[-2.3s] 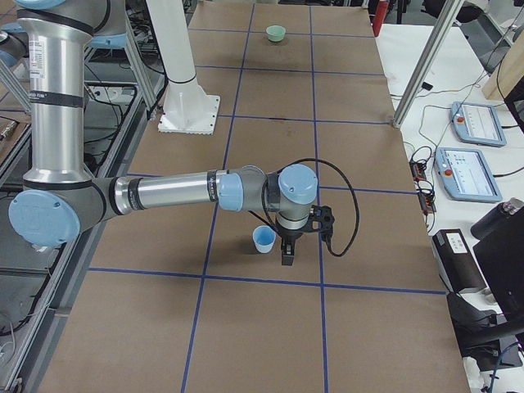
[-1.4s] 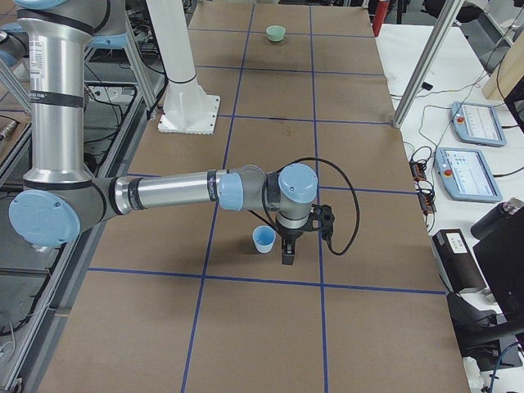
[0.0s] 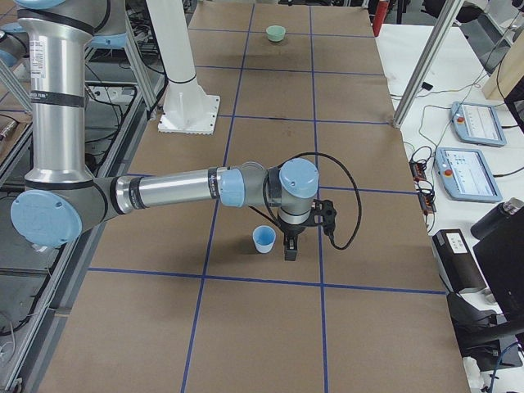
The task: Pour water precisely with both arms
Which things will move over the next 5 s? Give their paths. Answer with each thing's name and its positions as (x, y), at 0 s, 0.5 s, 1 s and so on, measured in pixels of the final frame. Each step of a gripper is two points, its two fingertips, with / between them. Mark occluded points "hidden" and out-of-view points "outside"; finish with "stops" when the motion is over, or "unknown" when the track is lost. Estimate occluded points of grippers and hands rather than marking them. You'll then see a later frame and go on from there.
light green bowl: (276, 34) (276, 34) (276, 34) (276, 34) (277, 33) (280, 33) (305, 22) (314, 45) (314, 77) (310, 104) (309, 111)
robot's left gripper: (281, 11)/(282, 16) (275, 22)/(275, 28) (272, 27)/(272, 33) (270, 29)/(270, 34) (271, 33)/(270, 35) (274, 34)/(274, 34) (298, 22)/(298, 22) (310, 37)/(311, 37) (304, 79)/(305, 79) (301, 105)/(301, 105) (296, 108)/(299, 111)

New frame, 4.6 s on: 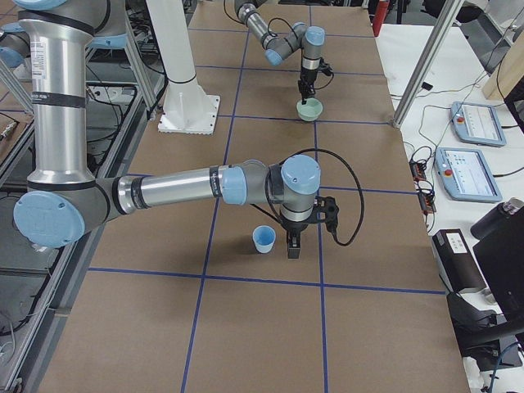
robot's left gripper: (300, 106)/(301, 106) (295, 107)/(299, 112) (303, 87)/(312, 95) (302, 67)/(312, 73) (301, 63)/(310, 69) (299, 63)/(308, 69) stops
robot's right gripper: (290, 226)/(292, 253) (291, 225)/(292, 253) (304, 215)/(308, 242) (317, 197)/(321, 222) (283, 214)/(281, 238) (260, 214)/(256, 240) (262, 217)/(256, 240) (260, 216)/(253, 238) (256, 220)/(249, 242) (254, 223)/(247, 244) (255, 226)/(249, 246)

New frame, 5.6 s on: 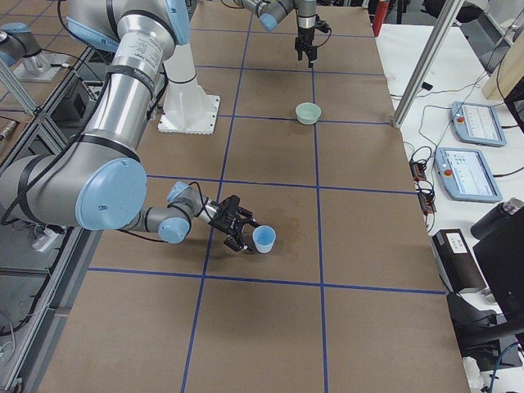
light blue cup: (264, 239) (264, 240) (264, 241) (264, 241) (264, 241) (264, 241) (265, 242) (265, 243) (265, 243) (270, 241) (279, 223)
robot's right gripper: (260, 229)/(254, 249) (263, 231)/(257, 252) (264, 232)/(258, 253) (264, 232)/(259, 252) (264, 233)/(259, 253) (265, 236)/(259, 256) (266, 238)/(261, 258) (270, 238)/(265, 258) (273, 240)/(267, 259) (278, 240)/(274, 255) (283, 226)/(282, 241)

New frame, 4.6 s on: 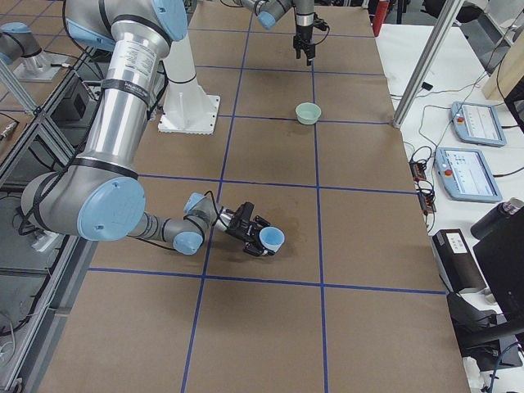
light blue cup: (271, 240) (281, 218) (292, 180) (302, 134) (299, 120) (297, 106) stops
robot's left gripper: (295, 62)/(304, 69) (292, 58)/(301, 65) (290, 51)/(295, 58) (290, 40)/(292, 48) (291, 32)/(292, 40) (295, 18)/(294, 27) (297, 13)/(296, 21) stops
robot's right gripper: (279, 238)/(275, 253) (285, 220)/(285, 235) (294, 183)/(300, 195) (301, 136)/(308, 146) (299, 114)/(307, 122) (293, 106)/(302, 112) (294, 109)/(304, 115) (296, 110)/(306, 115) (298, 109)/(308, 112) (294, 112)/(304, 113) (291, 112)/(301, 111)

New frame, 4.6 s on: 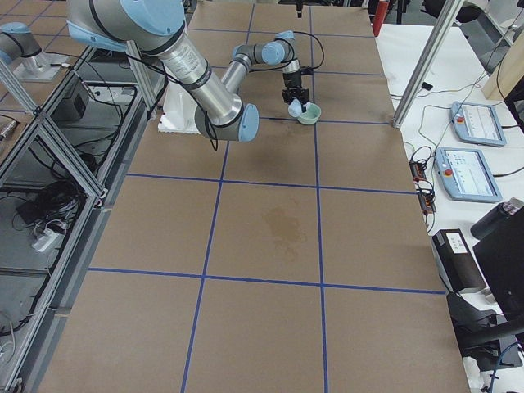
light blue cup: (297, 107) (296, 106) (294, 105) (297, 102) (302, 98) (301, 121) (301, 146) (300, 171) (293, 212) (288, 232) (283, 234)
robot's right gripper: (293, 113)/(303, 113) (290, 112)/(301, 110) (290, 112)/(300, 109) (292, 108)/(302, 106) (298, 103)/(308, 105) (302, 105)/(307, 113) (307, 132)/(306, 143) (305, 182)/(299, 194) (302, 226)/(297, 241) (295, 231)/(290, 245) (290, 233)/(286, 248)

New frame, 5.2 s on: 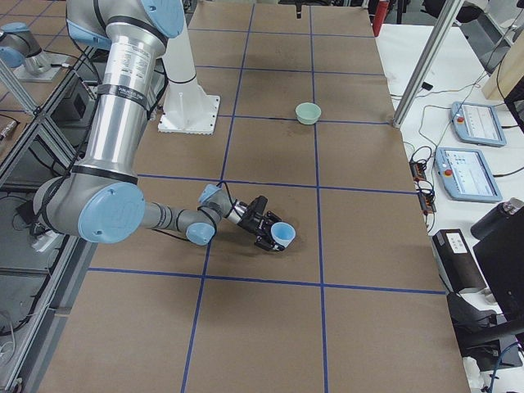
robot's left gripper: (295, 14)/(294, 22) (295, 14)/(294, 21) (294, 14)/(294, 21) (295, 14)/(294, 22) (295, 14)/(294, 22) (300, 21)/(302, 27) (302, 56)/(307, 63) (303, 87)/(309, 95) (299, 103)/(304, 111) (299, 109)/(302, 114) (307, 106)/(307, 106)
robot's right gripper: (289, 235)/(285, 249) (287, 236)/(283, 250) (285, 229)/(280, 249) (280, 227)/(277, 248) (282, 210)/(280, 231) (293, 207)/(292, 229) (298, 209)/(300, 232) (298, 212)/(302, 235) (296, 215)/(298, 239) stops

